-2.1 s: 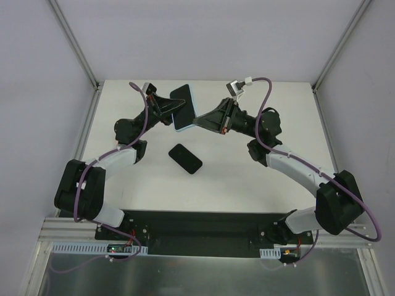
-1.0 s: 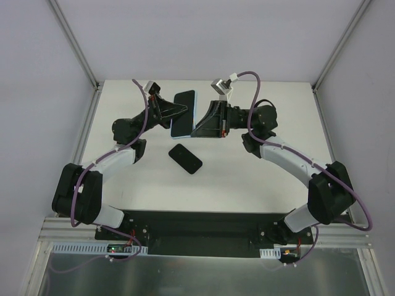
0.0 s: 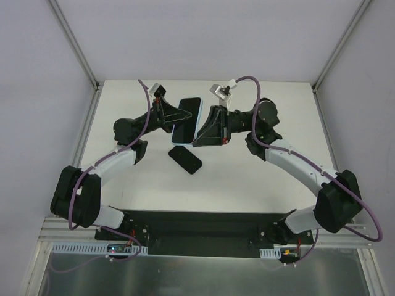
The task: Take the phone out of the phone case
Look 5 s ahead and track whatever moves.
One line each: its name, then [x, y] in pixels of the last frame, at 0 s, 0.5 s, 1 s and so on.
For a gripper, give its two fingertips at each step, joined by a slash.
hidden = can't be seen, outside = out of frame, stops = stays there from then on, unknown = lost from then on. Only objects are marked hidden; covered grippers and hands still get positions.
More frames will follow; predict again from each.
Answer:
robot's right gripper: [191, 143]/[191, 142] [193, 148]/[192, 147] [193, 153]/[193, 151] [194, 152]/[194, 150] [198, 144]/[198, 143] [197, 141]/[198, 141] [195, 142]/[197, 138] [195, 144]/[195, 143] [193, 146]/[193, 146] [192, 146]/[192, 146] [196, 154]/[205, 146]

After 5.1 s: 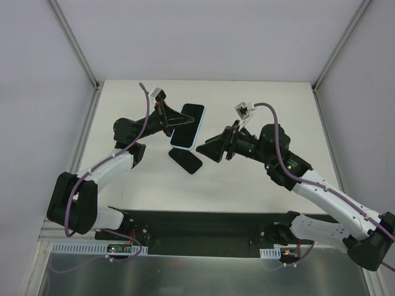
phone in light blue case: [188, 126] [188, 130] [187, 130] [186, 129] [186, 129] [184, 127] [183, 126] [181, 126] stops
robot's left gripper: [194, 121]/[193, 120] [195, 124]/[195, 124] [193, 124]/[193, 123] [192, 123]/[192, 122] [192, 123]/[191, 122] [191, 122]/[190, 121] [189, 119]/[189, 119] [188, 118]/[187, 117] stops
robot's right gripper: [197, 148]/[206, 142] [194, 123]/[200, 122] [202, 130]/[213, 133] [197, 136]/[208, 137] [195, 131]/[205, 133] [193, 130]/[193, 130] [190, 128]/[191, 128] [188, 130]/[188, 129] [184, 131]/[184, 131] [179, 144]/[180, 140] [177, 146]/[178, 144]

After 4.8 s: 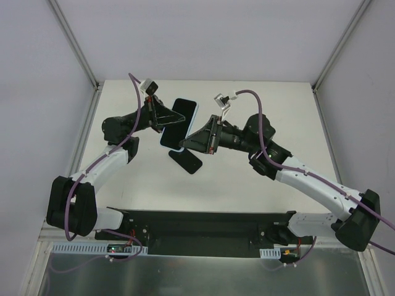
robot's right gripper: [179, 143]/[180, 143] [174, 153]/[174, 151] [175, 154]/[175, 153] [182, 158]/[182, 158] [183, 162]/[187, 152] [187, 144]/[190, 140] [186, 139]/[190, 138] [185, 135]/[190, 135] [186, 136]/[192, 137] [185, 139]/[191, 139] [184, 142]/[190, 142]

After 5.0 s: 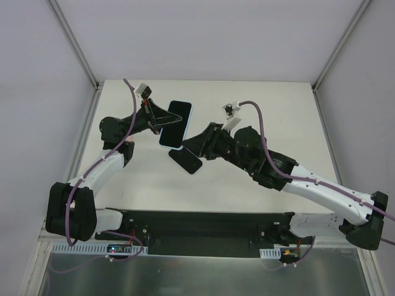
phone in light blue case: [175, 125] [173, 124] [171, 123] [171, 123] [170, 123] [166, 121] [166, 121] [165, 121] [163, 121] [161, 122] [158, 117]
robot's left gripper: [181, 118]/[180, 117] [179, 118]/[179, 117] [177, 116]/[176, 115] [177, 116]/[176, 115] [176, 116]/[175, 116] [172, 115]/[171, 115] [170, 114]/[170, 113] [170, 114]/[169, 113] [168, 114]/[167, 113] [164, 114]/[164, 113] [161, 109]/[160, 108]
robot's right gripper: [184, 142]/[190, 142] [187, 146]/[193, 146] [184, 160]/[195, 158] [175, 151]/[180, 147] [174, 148]/[177, 145] [176, 145]/[176, 145] [178, 138]/[178, 138] [176, 138]/[176, 138] [173, 137]/[173, 137] [172, 137]/[172, 137] [169, 133]/[168, 133]

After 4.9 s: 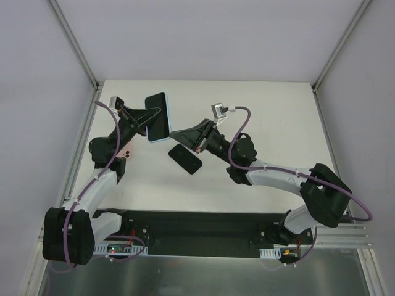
phone in light blue case: [158, 118] [156, 115] [154, 113] [154, 113] [156, 113] [156, 110] [154, 107] [153, 109] [153, 111] [151, 111] [168, 118]
robot's left gripper: [161, 109]/[160, 109] [159, 105]/[158, 104] [157, 103]/[157, 102] [159, 103]/[158, 102] [160, 102]/[159, 102] [161, 102]/[160, 101] [157, 97]/[156, 97] [161, 103]/[160, 103] [159, 105]/[159, 105] [156, 105]/[156, 104] [173, 126]/[168, 116]
robot's right gripper: [169, 134]/[169, 134] [167, 133]/[167, 133] [164, 134]/[164, 134] [164, 135]/[164, 135] [166, 135]/[166, 135] [167, 132]/[167, 132] [164, 124]/[164, 124] [162, 128]/[164, 128] [160, 126]/[163, 127] [157, 126]/[158, 126] [175, 132]/[175, 132]

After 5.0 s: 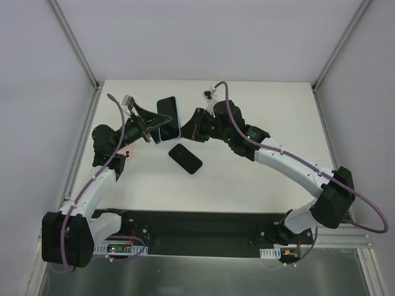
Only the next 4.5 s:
phone in light blue case: [169, 119] [211, 132] [217, 143] [222, 153] [222, 157] [223, 159] [223, 162] [223, 164] [223, 166] [221, 166]
robot's left gripper: [174, 128]/[169, 118] [185, 139]/[195, 132] [198, 164]/[214, 158] [208, 162]/[224, 156] [211, 165]/[226, 159] [213, 166]/[228, 162] [213, 168]/[227, 166] [215, 169]/[225, 168] [214, 173]/[224, 171] [212, 173]/[221, 172]
robot's right gripper: [177, 132]/[178, 133] [219, 147]/[220, 147] [229, 160]/[230, 160] [228, 164]/[229, 164] [227, 166]/[228, 166] [228, 168]/[229, 168] [228, 171]/[229, 170] [228, 172]/[229, 172] [226, 175]/[227, 175] [224, 175]/[225, 175]

